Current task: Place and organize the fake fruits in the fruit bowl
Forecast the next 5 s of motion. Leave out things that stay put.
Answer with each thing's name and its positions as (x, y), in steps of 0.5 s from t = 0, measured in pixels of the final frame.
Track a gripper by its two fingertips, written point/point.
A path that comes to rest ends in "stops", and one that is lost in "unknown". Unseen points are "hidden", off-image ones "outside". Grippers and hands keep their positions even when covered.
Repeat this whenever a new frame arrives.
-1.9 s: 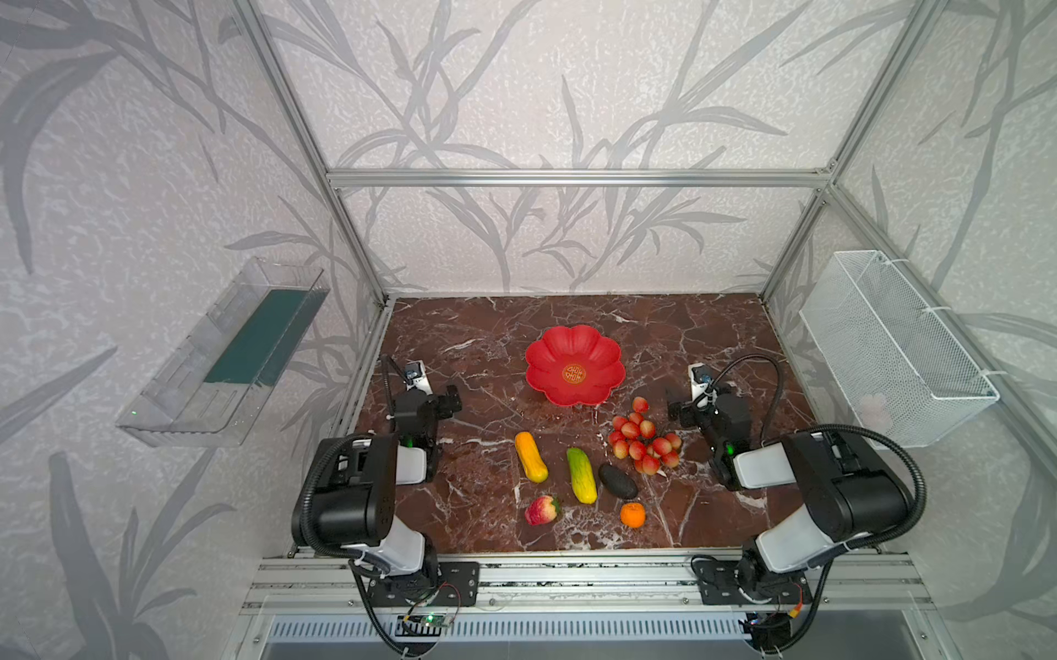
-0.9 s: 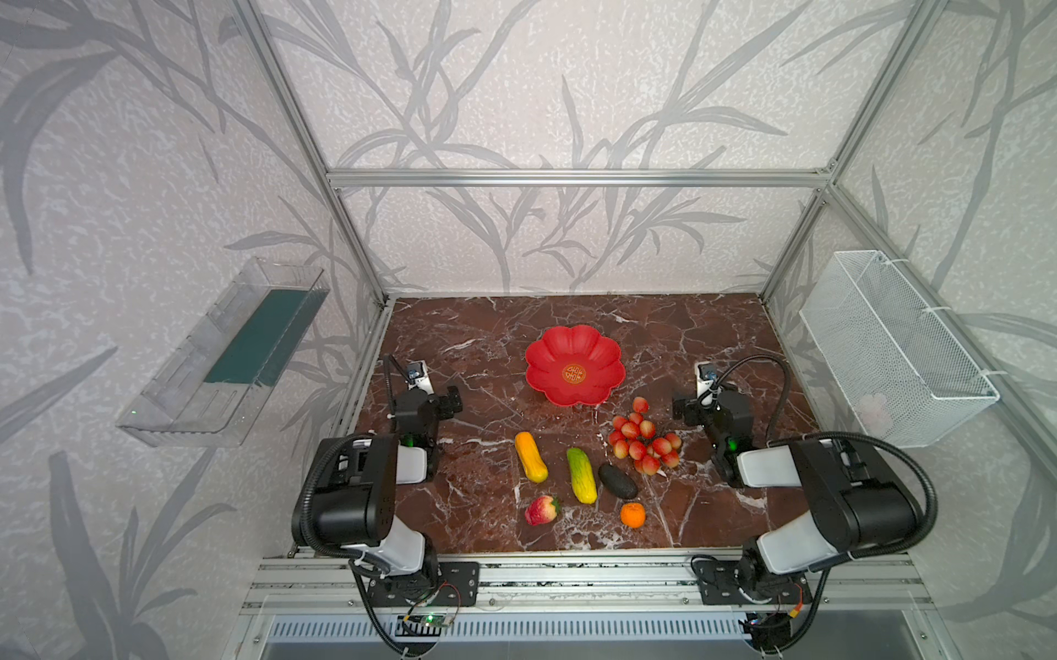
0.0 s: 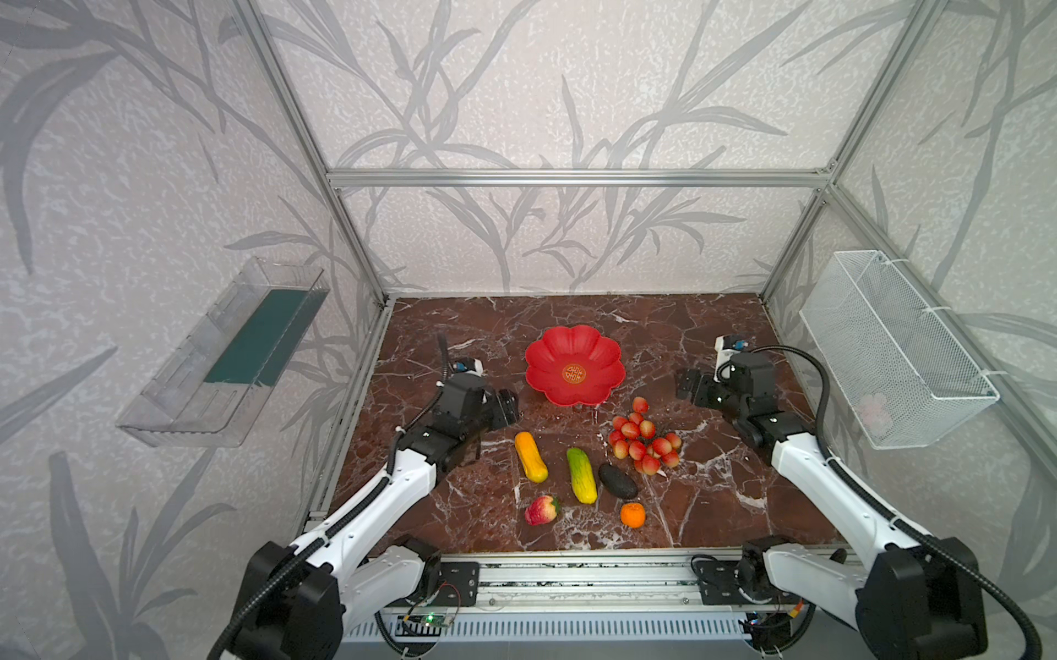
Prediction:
yellow-orange oblong fruit: (530, 457) (533, 449) (544, 410) (559, 372) stops
dark avocado: (618, 482) (618, 482) (618, 482) (618, 482) (618, 482) (617, 482) (610, 462) (588, 376) (578, 373) stops
robot's left gripper: (487, 401)/(516, 393) (513, 453)/(538, 448) (535, 416)/(548, 415) (559, 355)/(571, 355) (552, 362)/(573, 361) (521, 318)/(553, 316) (463, 410)/(497, 404) (471, 447)/(501, 440) (482, 452)/(510, 448) (516, 477)/(542, 486) (531, 492)/(557, 510)
robot's right gripper: (675, 372)/(712, 378) (663, 405)/(701, 407) (640, 431)/(676, 424) (609, 472)/(642, 455) (606, 478)/(637, 462) (602, 489)/(625, 475) (598, 463)/(612, 453) (576, 372)/(591, 367) (567, 375)/(587, 370) (586, 361)/(619, 353) (620, 404)/(654, 395)

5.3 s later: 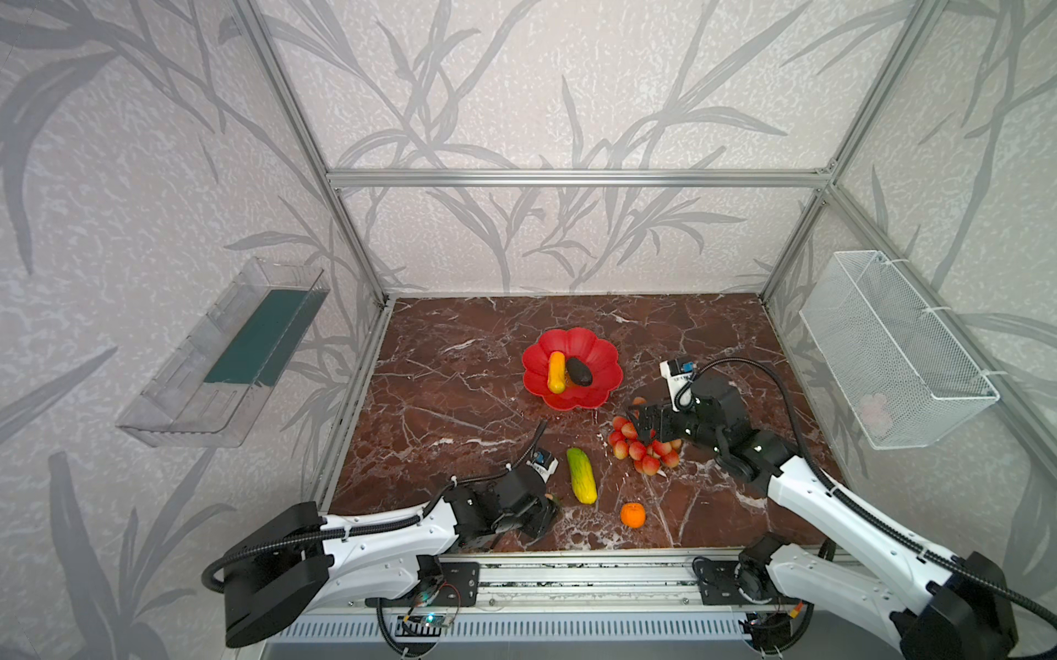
red-yellow apple: (542, 510) (561, 426) hidden hidden (576, 394) stops
small orange: (633, 515) (633, 515) (633, 515) (633, 515) (633, 515) hidden (629, 515) (614, 437) (602, 383) (595, 380) (593, 380)
robot's left gripper: (540, 497)/(558, 509) (557, 426)/(573, 435) (587, 377)/(601, 386) (577, 382)/(598, 397) (550, 327)/(587, 340) (483, 387)/(523, 387) (468, 409)/(507, 404) (468, 414)/(505, 409) (485, 426)/(517, 425) (522, 444)/(551, 446) (554, 461)/(584, 467)
robot's right gripper: (627, 409)/(661, 400) (638, 420)/(673, 413) (655, 444)/(691, 438) (656, 456)/(688, 450) (634, 495)/(664, 484) (617, 512)/(641, 502) (618, 507)/(632, 502) (607, 434)/(620, 430) (589, 370)/(600, 367) (582, 372)/(607, 369) (621, 375)/(657, 369)

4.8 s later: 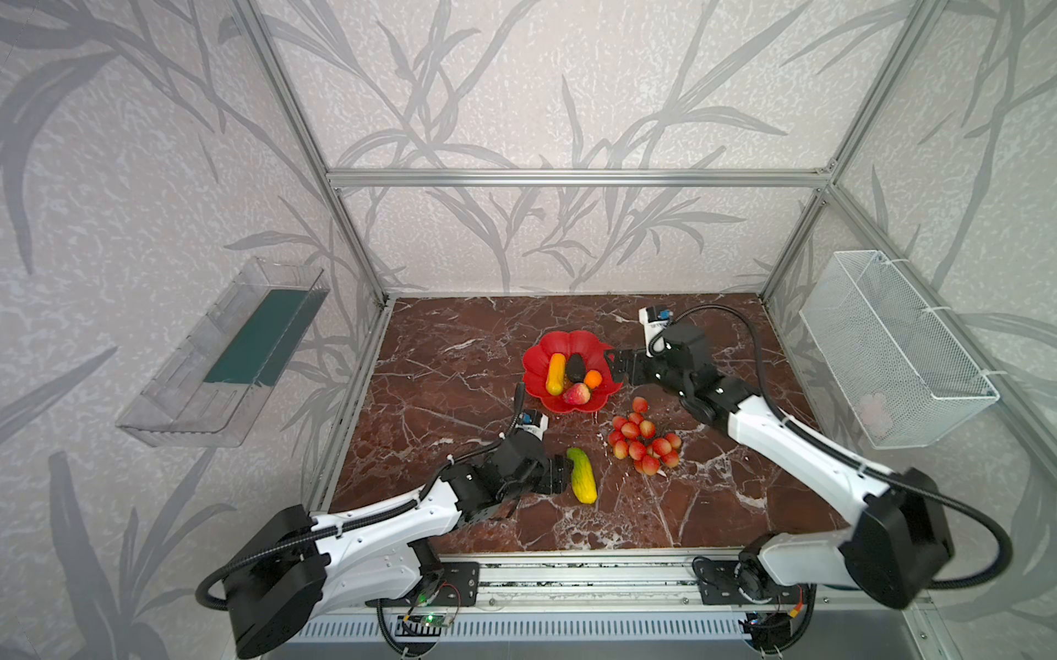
green-yellow oblong fruit: (581, 475) (581, 475) (580, 477) (563, 437) (544, 384) (541, 370) stops
bunch of red lychees: (642, 441) (642, 441) (642, 441) (642, 441) (642, 441) (642, 441) (632, 444) (613, 451) (596, 459) stops
robot's left gripper: (544, 459)/(573, 464) (575, 462)/(605, 468) (585, 470)/(601, 473) (535, 399)/(552, 399) (535, 354)/(551, 354) (535, 349)/(559, 346) (524, 334)/(551, 331) (504, 364)/(532, 361) (494, 378)/(523, 374) (487, 388)/(517, 384) (477, 397)/(509, 392)
robot's right gripper: (604, 353)/(639, 348) (645, 415)/(681, 411) (651, 423)/(688, 421) (654, 426)/(691, 423) (664, 438)/(702, 436) (663, 437)/(699, 439) (657, 425)/(681, 431) (612, 450)/(634, 448) (614, 437)/(635, 435) (594, 451)/(615, 446) (594, 449)/(605, 446)

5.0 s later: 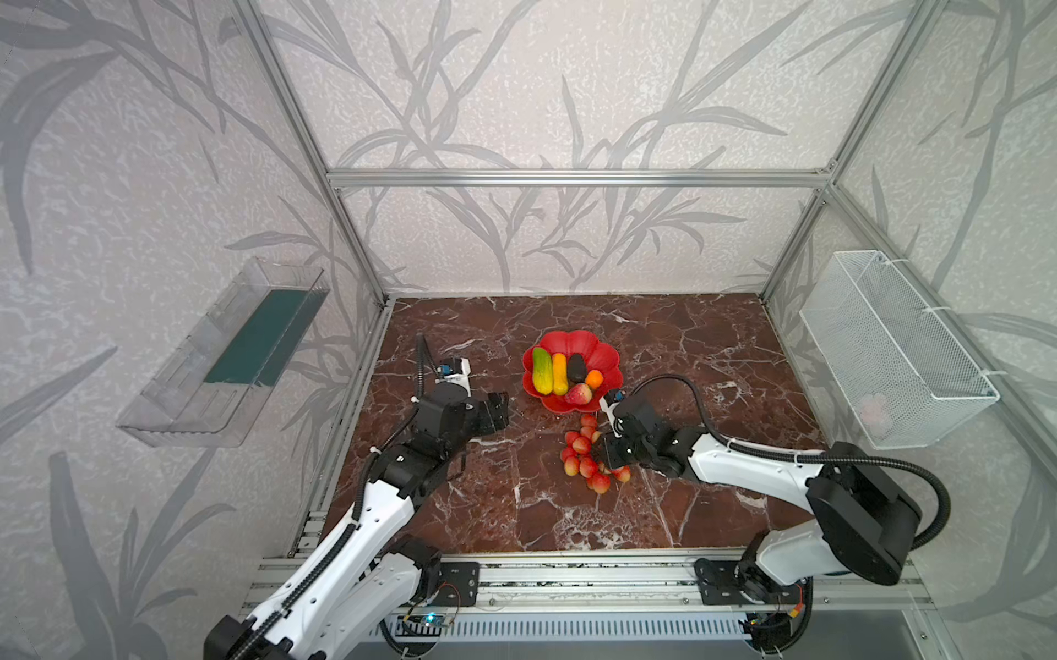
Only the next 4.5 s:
bunch of red lychees: (593, 455) (594, 449) (600, 450) (600, 450) (598, 450) (593, 440) (576, 394) (570, 381) stops
robot's left gripper: (476, 397)/(508, 392) (460, 403)/(500, 396) (453, 402)/(493, 394) (447, 401)/(489, 393) (447, 402)/(488, 394) (445, 402)/(486, 394) (437, 400)/(479, 392) (418, 401)/(464, 394) (401, 404)/(443, 392) (411, 383)/(451, 375)
robot's right gripper: (594, 448)/(604, 445) (597, 430)/(607, 426) (587, 384)/(593, 382) (625, 425)/(647, 420) (614, 425)/(632, 425) (612, 418)/(613, 418) (582, 356)/(583, 355) (575, 351)/(584, 351) (634, 347)/(667, 343) (676, 401)/(714, 396)

